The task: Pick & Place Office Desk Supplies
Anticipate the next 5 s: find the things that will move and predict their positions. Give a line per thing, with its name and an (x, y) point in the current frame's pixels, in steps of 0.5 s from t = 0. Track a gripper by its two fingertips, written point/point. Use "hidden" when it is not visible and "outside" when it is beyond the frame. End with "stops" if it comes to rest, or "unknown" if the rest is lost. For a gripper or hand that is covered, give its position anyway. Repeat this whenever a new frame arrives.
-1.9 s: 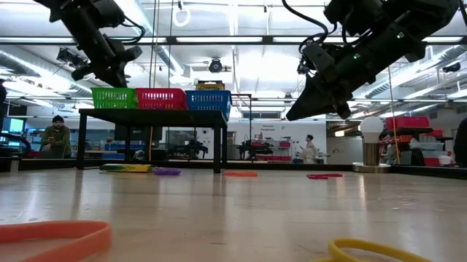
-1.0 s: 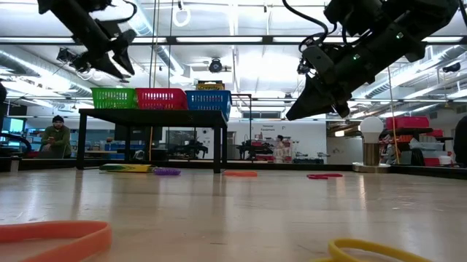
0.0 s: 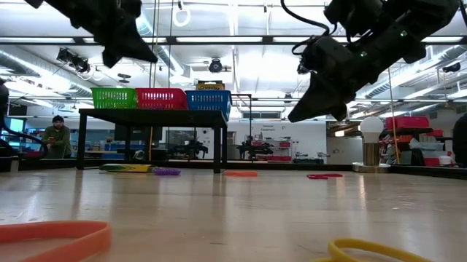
yellow rubber band: (372, 253) (372, 253) (372, 253) (372, 253) (372, 252) (361, 232) (322, 157) (282, 82) (235, 37) (226, 29) (217, 22)
robot's left gripper: (158, 61)/(158, 61) (170, 73)/(170, 73) (166, 83)/(166, 82) (164, 87)/(164, 86) (160, 90)/(159, 90) (158, 95)/(158, 94) (167, 94)/(168, 93) (198, 49)/(198, 41) (232, 28)/(235, 7) (239, 28)/(240, 26) (222, 18)/(222, 18)
robot's right gripper: (290, 119)/(290, 119) (336, 112)/(336, 112) (381, 83)/(380, 83) (446, 61)/(421, 86) outside/(403, 175) outside (448, 123)/(447, 123) (311, 22)/(311, 22) (251, 16)/(251, 16) (248, 13)/(248, 13) (270, 1)/(270, 5)

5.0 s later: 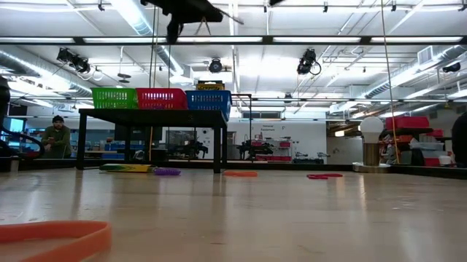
yellow rubber band: (217, 22) (177, 53) (136, 84) (120, 98) hidden hidden hidden hidden hidden hidden hidden
robot's left gripper: (222, 18)/(222, 18) (175, 41)/(175, 41) (134, 88)/(134, 88) (129, 90)/(137, 87) (131, 77)/(143, 72) (162, 42)/(163, 41) (209, 3)/(209, 3) (226, 25)/(226, 24) (195, 73)/(195, 73) (182, 125)/(183, 124) (173, 159)/(181, 159)
robot's right gripper: (270, 1)/(270, 5) (293, 32)/(293, 32) (295, 33)/(295, 34) (294, 33)/(294, 34) (294, 34)/(294, 34) (294, 43)/(294, 44) (303, 61)/(304, 61) (311, 60)/(311, 60) (335, 72)/(335, 72) (293, 96)/(294, 98) (282, 95)/(283, 96)

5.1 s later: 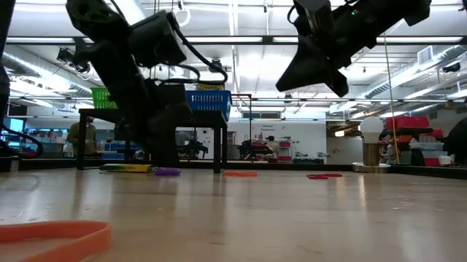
purple spiral hair tie: (166, 172) (172, 155) (190, 69) (173, 76) (164, 95) hidden hidden hidden hidden hidden hidden
robot's left gripper: (169, 163)/(176, 163) (176, 172)/(177, 172) (189, 70)/(190, 69) (175, 66)/(175, 66) (170, 97)/(170, 97) (164, 99)/(172, 97) (194, 61)/(197, 58) (220, 48)/(220, 48) (195, 96)/(195, 95) (193, 110)/(194, 109) (195, 107)/(196, 106)
robot's right gripper: (278, 89)/(279, 90) (274, 82)/(274, 84) (274, 83)/(275, 85) (273, 85)/(274, 86) (273, 85)/(274, 86) (273, 85)/(274, 86) (277, 88)/(278, 89) (309, 105)/(310, 105) (296, 143)/(297, 143) (255, 157)/(261, 161) (250, 172)/(255, 173)

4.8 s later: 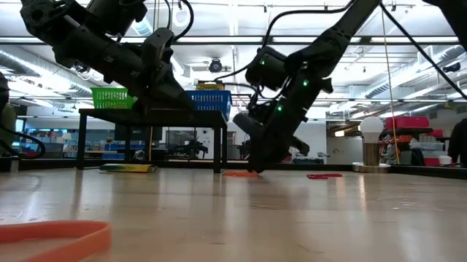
orange rubber band: (240, 173) (241, 173) (241, 144) (243, 104) (234, 91) (225, 77) (208, 68) (160, 74) (127, 86) (121, 99) hidden
robot's left gripper: (195, 107)/(195, 106) (198, 106)/(199, 105) (200, 109)/(205, 100) (215, 88)/(222, 69) (215, 89)/(223, 69) (218, 84)/(221, 72) (203, 71)/(203, 70) (161, 58)/(161, 58) (128, 81)/(128, 80) (127, 94)/(130, 93) (122, 84)/(132, 83)
robot's right gripper: (249, 170)/(256, 171) (251, 173)/(253, 173) (246, 135)/(246, 135) (244, 93)/(244, 93) (239, 80)/(239, 80) (231, 66)/(231, 66) (231, 64)/(236, 67) (232, 67)/(232, 68) stops

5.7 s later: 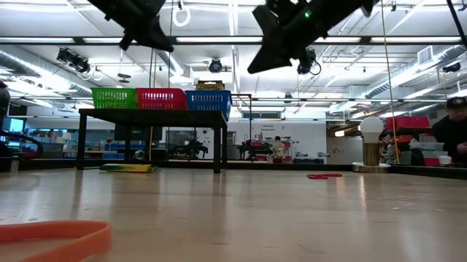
red rubber band: (324, 176) (324, 176) (324, 176) (324, 176) (324, 176) (324, 176) (324, 176) (324, 174) (317, 156) (302, 123) (282, 100)
robot's left gripper: (172, 50)/(172, 50) (192, 62)/(192, 62) (225, 94)/(225, 94) (243, 113)/(243, 113) (251, 129)/(251, 128) (251, 134)/(251, 134) (255, 126)/(255, 126) (259, 118)/(260, 118) (270, 104)/(274, 96) (278, 94)/(290, 76) (275, 99)/(287, 85)
robot's right gripper: (249, 70)/(249, 70) (274, 80)/(274, 80) (312, 94)/(312, 95) (342, 84)/(342, 85) (346, 114)/(352, 118) (329, 141)/(331, 144) (325, 163)/(318, 161) (322, 177)/(321, 177) (314, 143)/(314, 143) (301, 109)/(301, 109) (283, 88)/(283, 88)

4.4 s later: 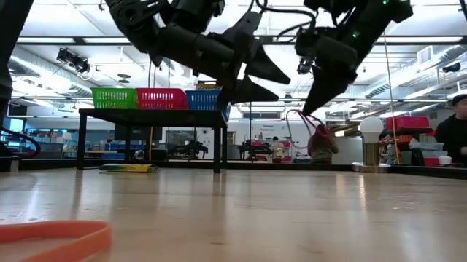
red rubber band: (306, 129) (282, 102) (282, 93) (257, 68) (229, 45) (190, 40) (145, 69) (124, 92) (123, 100) hidden hidden
robot's left gripper: (277, 97)/(288, 80) (275, 96)/(288, 82) (275, 86)/(277, 84) (266, 74)/(266, 74) (239, 38)/(239, 37) (200, 29)/(201, 29) (146, 68)/(146, 68) (129, 93)/(129, 93) (130, 99)/(133, 99) (123, 83)/(132, 83) (130, 79)/(133, 79)
robot's right gripper: (305, 115)/(305, 115) (284, 89)/(284, 89) (281, 82)/(281, 82) (282, 79)/(285, 84) (299, 77)/(299, 78) (294, 73)/(294, 73) stops

